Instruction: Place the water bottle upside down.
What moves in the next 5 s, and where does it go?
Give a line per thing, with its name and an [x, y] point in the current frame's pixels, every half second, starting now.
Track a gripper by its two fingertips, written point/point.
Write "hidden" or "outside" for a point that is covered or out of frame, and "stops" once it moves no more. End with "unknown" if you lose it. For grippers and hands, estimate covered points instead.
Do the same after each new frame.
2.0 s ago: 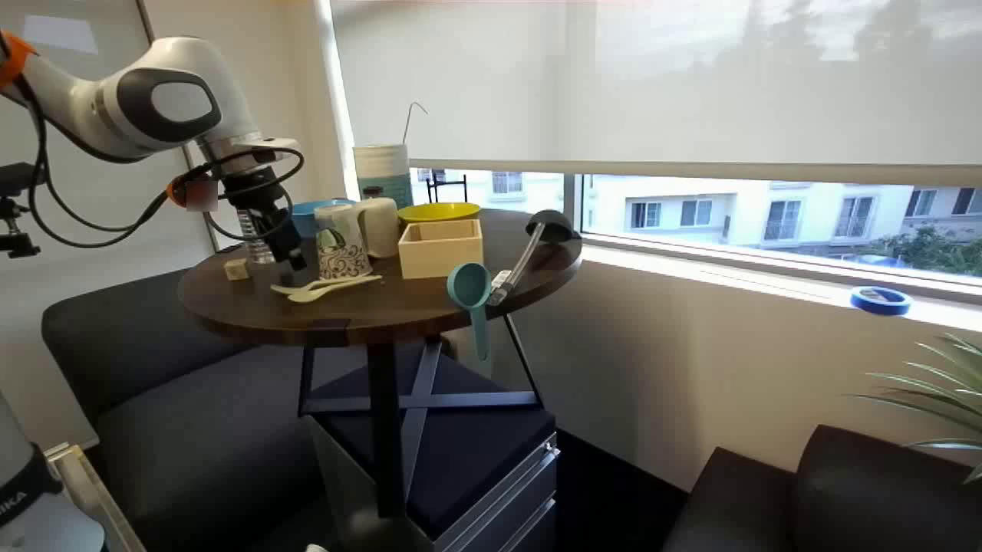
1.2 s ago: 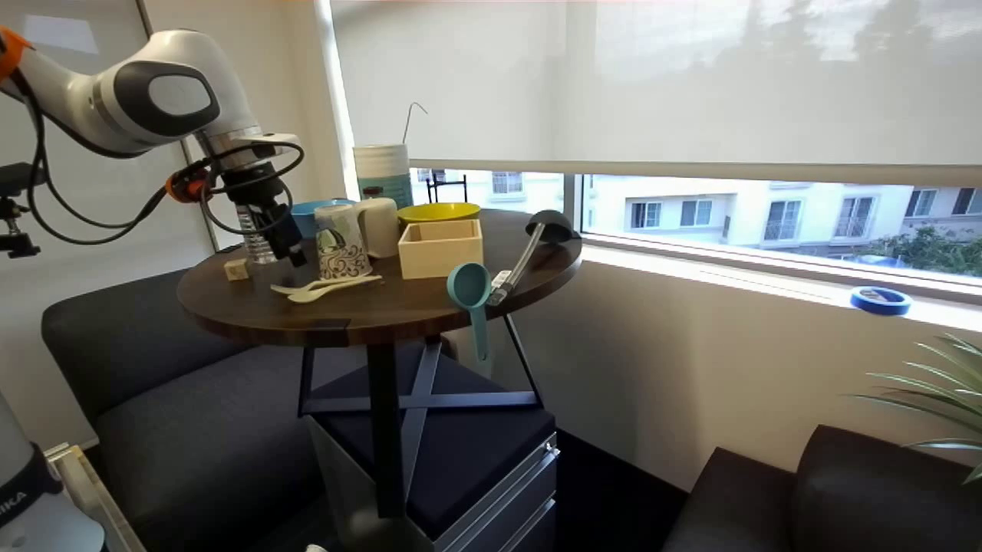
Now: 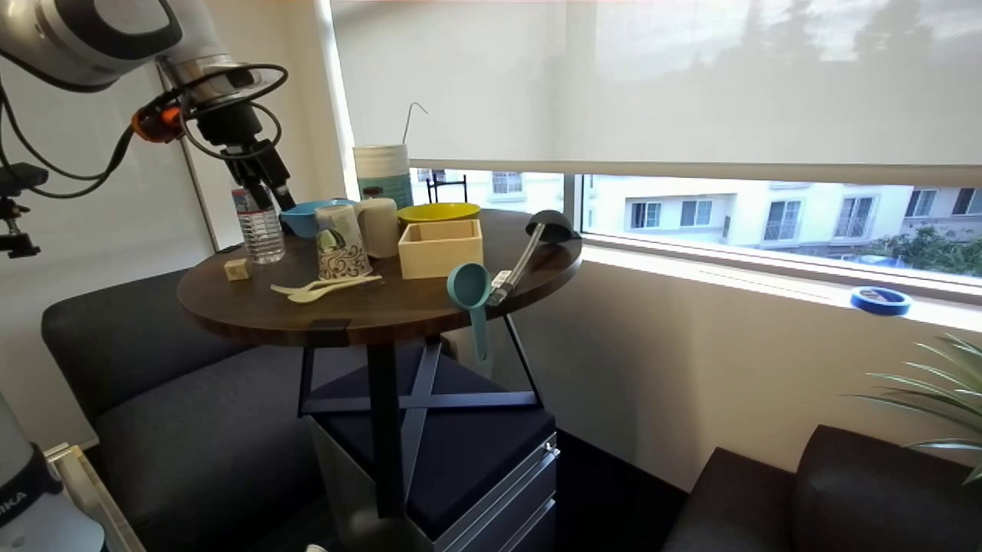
gripper: [290, 208]/[268, 207] [262, 202]/[241, 193] [264, 211]/[253, 195] [282, 186]/[257, 175] [279, 159]/[242, 154] [262, 155]/[220, 153] [271, 169]/[227, 168] [273, 188]/[242, 186] [277, 189]/[255, 185] [280, 196]/[259, 186] [284, 201]/[267, 188]

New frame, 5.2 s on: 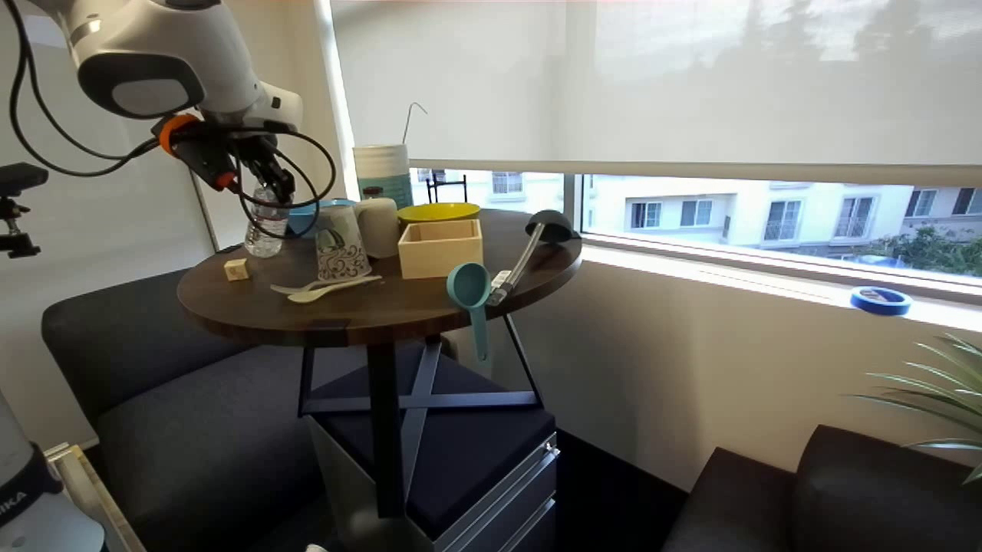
clear plastic water bottle: [270, 213] [282, 225] [294, 234] stops
gripper: [284, 201]/[269, 188] [291, 212]/[271, 191] [295, 227]/[271, 203] [296, 222]/[267, 207] [285, 189]/[247, 190] [285, 185]/[244, 190] [274, 182]/[227, 194] [282, 197]/[238, 214] [286, 203]/[243, 221] [289, 212]/[251, 233] [288, 221]/[252, 243]

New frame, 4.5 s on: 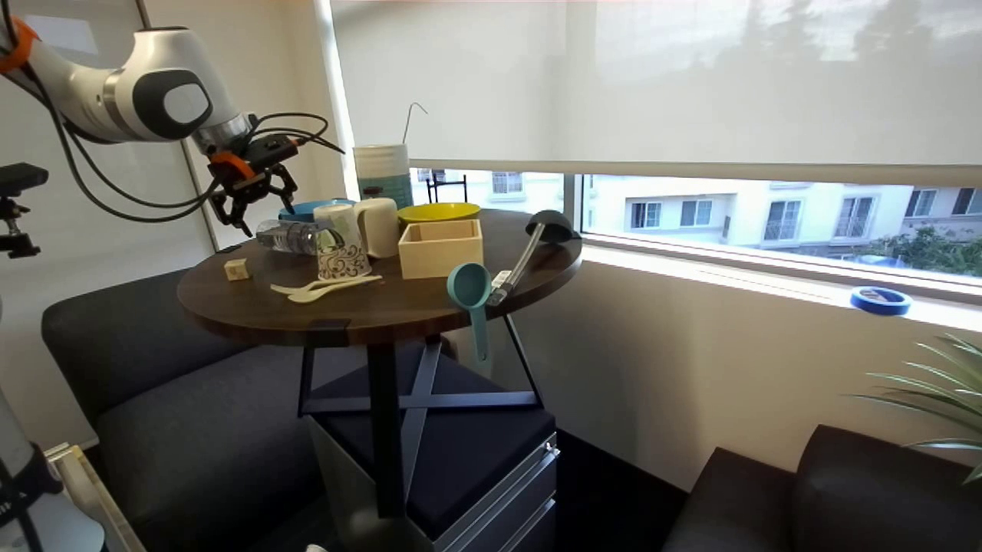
clear plastic water bottle: [299, 238] [299, 238] [294, 240] [292, 241] [293, 241] [295, 240] [300, 238] [304, 235] [297, 222] [284, 216] [280, 206]
gripper: [289, 213]/[251, 234] [288, 222]/[252, 243] [284, 229]/[247, 250] [282, 227]/[245, 247] [284, 226]/[249, 248] [282, 234]/[254, 253] [280, 235]/[262, 248] [286, 223]/[267, 234] [282, 197]/[259, 204] [277, 187]/[252, 189] [277, 170]/[251, 168]

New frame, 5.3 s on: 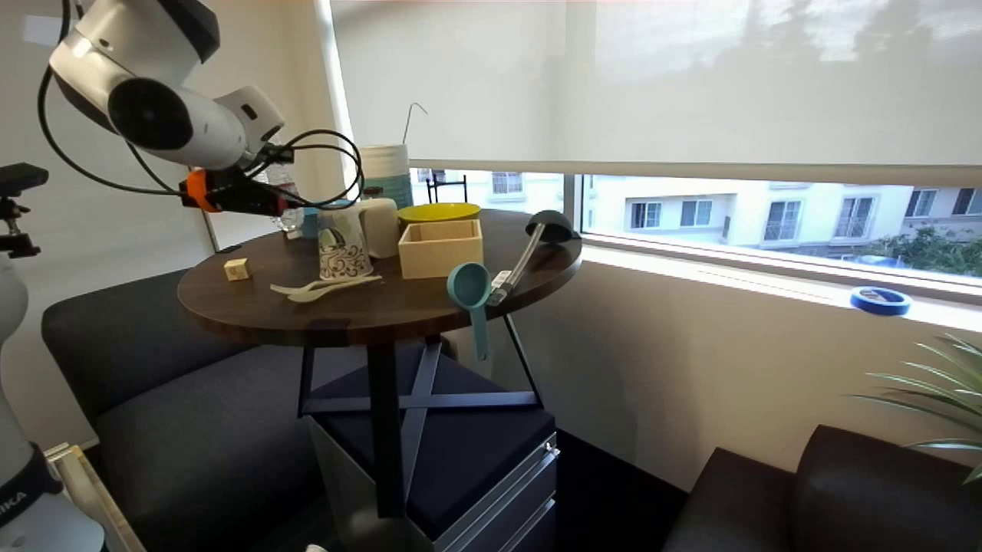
clear plastic water bottle: [284, 198] [285, 196] [281, 199] [271, 202] [270, 204] [273, 210] [272, 212] [266, 212] [261, 212] stops
patterned ceramic mug: [342, 244] [345, 244] [345, 244] [348, 244] [365, 241] [376, 238] stops
gripper: [280, 159]/[255, 156] [282, 156]/[256, 152] [279, 165]/[254, 161] [274, 168]/[249, 161] [275, 172]/[251, 163] [279, 181]/[255, 172] [276, 181]/[252, 172] [271, 181]/[246, 173] [267, 181]/[242, 174] [279, 182]/[231, 169] [279, 180]/[229, 166]

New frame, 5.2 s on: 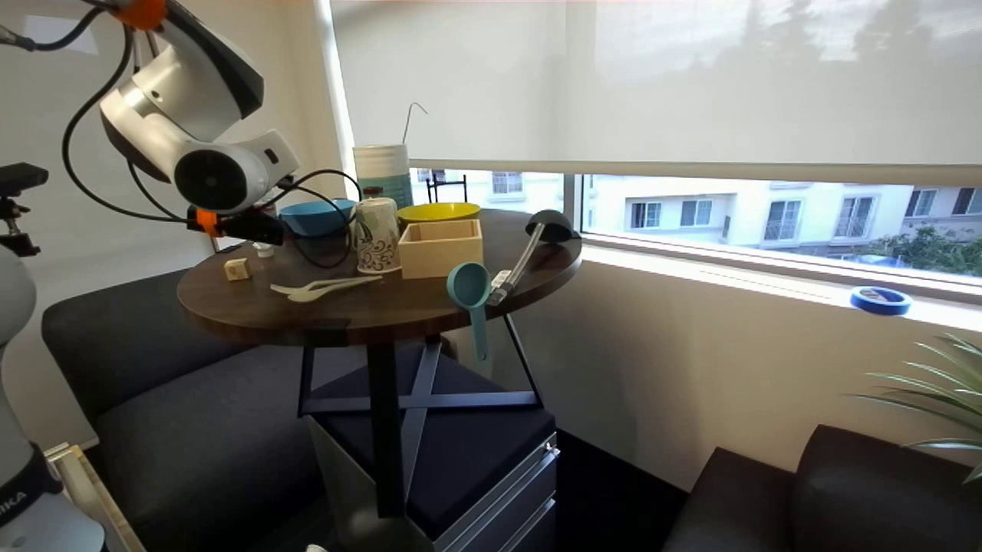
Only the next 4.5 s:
gripper: [278, 179]/[227, 167] [275, 178]/[224, 167] [274, 179]/[223, 170] [275, 178]/[223, 171] [275, 183]/[224, 176] [282, 187]/[230, 180] [292, 186]/[240, 180] [296, 184]/[243, 178] [275, 163]/[218, 157] [238, 144]/[174, 136]

